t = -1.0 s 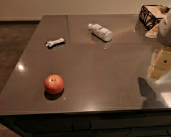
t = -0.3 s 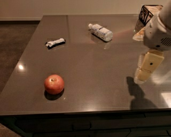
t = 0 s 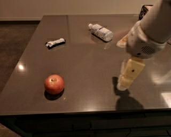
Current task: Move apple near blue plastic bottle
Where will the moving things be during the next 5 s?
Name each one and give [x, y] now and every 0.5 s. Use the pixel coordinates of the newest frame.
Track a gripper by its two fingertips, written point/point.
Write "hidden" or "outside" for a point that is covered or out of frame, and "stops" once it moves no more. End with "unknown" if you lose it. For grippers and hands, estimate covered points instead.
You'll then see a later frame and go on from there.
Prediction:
red apple: [54, 85] [54, 85] [54, 85] [54, 85] [54, 85] [54, 82] [59, 74] [68, 63] [75, 58] [82, 52] [89, 47]
robot gripper: [120, 89]/[117, 45] [95, 96]/[94, 54] [73, 105]/[75, 62] [60, 108]/[65, 66] [52, 104]/[57, 72] [50, 96]/[55, 73] [54, 85]/[59, 66] [63, 74]/[68, 56] [68, 68]/[74, 51] [75, 61]/[81, 45] [81, 53]/[88, 39]

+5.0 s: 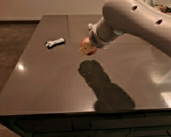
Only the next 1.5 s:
red apple: [89, 47] [97, 43] [103, 41] [107, 42]
robot gripper: [81, 53]/[88, 39] [88, 48]/[95, 36] [96, 45]/[102, 35] [99, 45]/[106, 35]

